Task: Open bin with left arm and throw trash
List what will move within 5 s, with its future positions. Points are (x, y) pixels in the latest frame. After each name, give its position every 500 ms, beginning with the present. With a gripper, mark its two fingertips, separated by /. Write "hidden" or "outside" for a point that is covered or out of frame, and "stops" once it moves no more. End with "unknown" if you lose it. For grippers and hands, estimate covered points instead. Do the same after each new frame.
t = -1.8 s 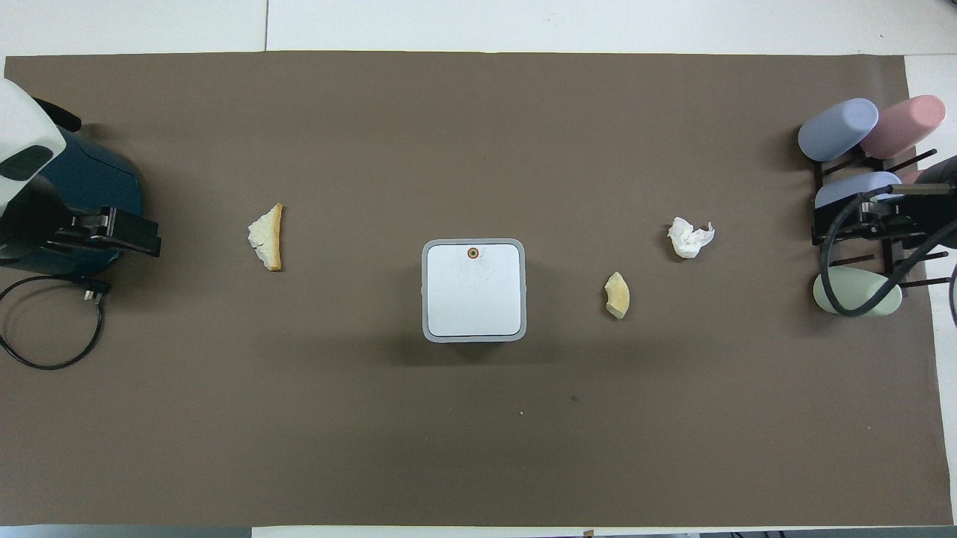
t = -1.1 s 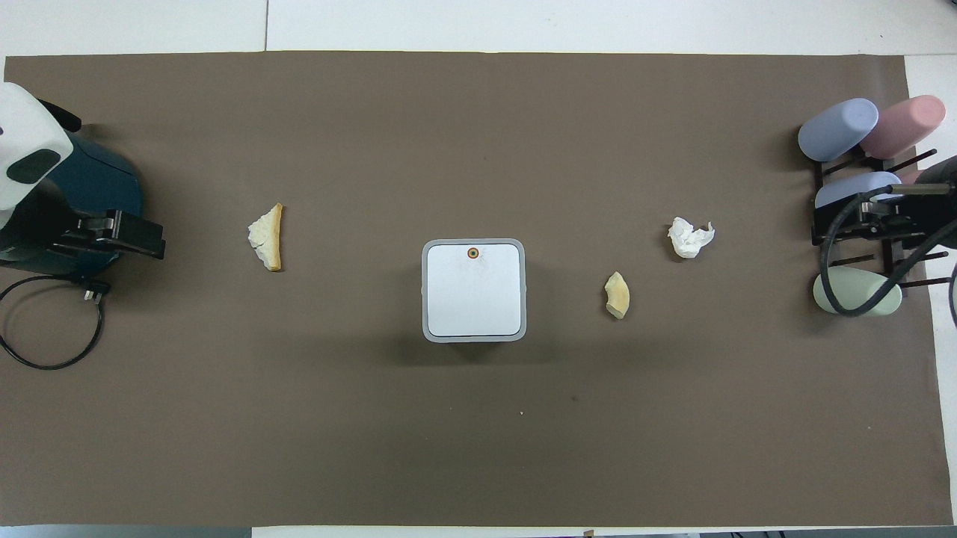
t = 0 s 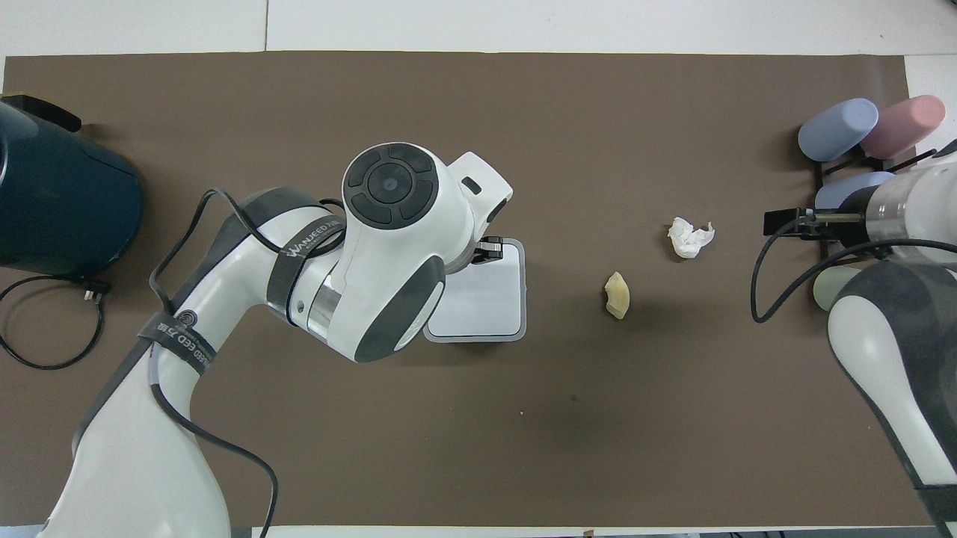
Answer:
white bin lid: (474, 290) (474, 290) (474, 290) (474, 290) (474, 290) (474, 304) (474, 329) stops
crumpled white tissue: (689, 238) (689, 238) (689, 238) (689, 238) (689, 238) (687, 234) (663, 227) (564, 240) (499, 265) (492, 283) (501, 296)
robot's left gripper: (461, 256)/(460, 256) (468, 249)/(467, 249) (470, 247)/(469, 247) (471, 247)/(470, 247) (471, 247)/(470, 247) (458, 246)/(457, 246) (371, 233)/(370, 233) (285, 223)/(248, 217) (280, 238)/(231, 219) (287, 233)/(240, 214) (283, 231)/(241, 215)
robot's right gripper: (838, 229)/(769, 226) (759, 215)/(701, 215) (725, 226)/(671, 228) (719, 234)/(667, 236) (705, 235)/(673, 236) (688, 235)/(687, 235) (677, 222)/(675, 222) (565, 235)/(563, 235) (484, 269)/(482, 268) (506, 273)/(472, 260) (561, 259)/(501, 246)

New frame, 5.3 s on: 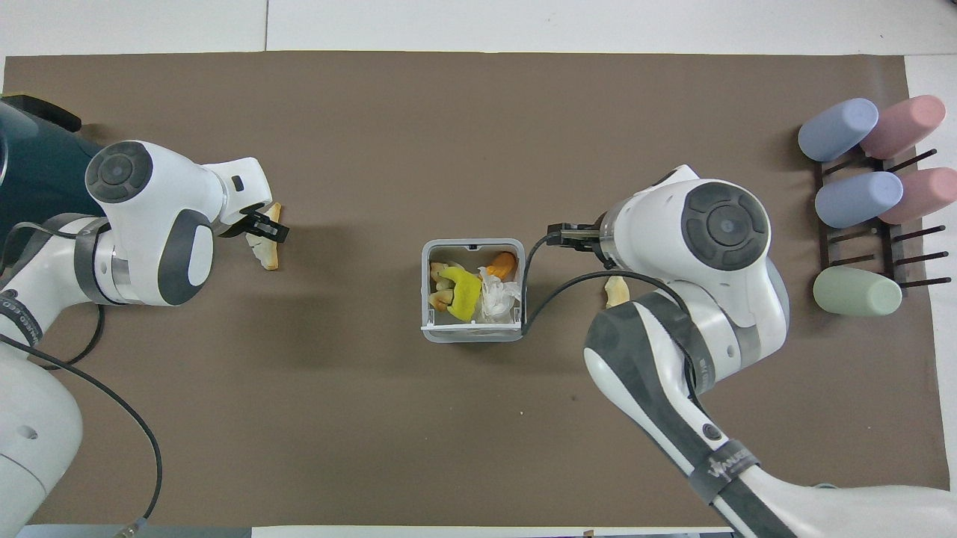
triangular bread slice: (265, 236) (258, 234) (253, 228) (338, 214) (432, 255) (459, 290) (477, 291) (482, 288) (483, 287) hidden hidden
small bread chunk: (616, 294) (616, 294) (616, 294) (616, 294) (621, 291) (631, 269) (614, 250) (542, 252) (468, 275) hidden hidden
robot's left gripper: (278, 229)/(246, 216) (266, 223)/(261, 221) (259, 215)/(255, 214) (337, 189)/(331, 189) (441, 234)/(435, 234) (461, 268)/(444, 266) (479, 264)/(421, 261) (340, 187)/(278, 197) (201, 197)/(139, 200) (132, 244)/(53, 240) (141, 238)/(63, 233)
robot's right gripper: (623, 245)/(565, 240) (638, 274)/(586, 273) (640, 292)/(589, 293) (645, 290)/(598, 295) (624, 291)/(616, 292) (629, 259)/(623, 259) (630, 238)/(622, 238) (568, 242)/(560, 241) (475, 264)/(468, 263) (486, 281)/(441, 275) (501, 283)/(439, 274)

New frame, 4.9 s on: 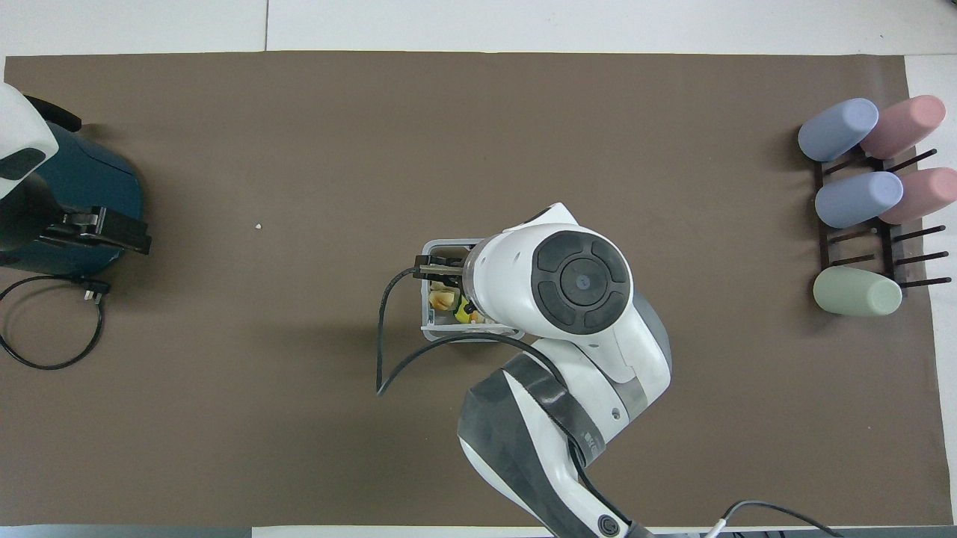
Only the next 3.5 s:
robot's right gripper: (500, 281)/(438, 272) (530, 274)/(466, 265) (649, 228)/(581, 218) (773, 219)/(701, 216) (861, 241)/(784, 239) (917, 257)/(834, 257) (930, 255)/(845, 258) (917, 241)/(832, 244)

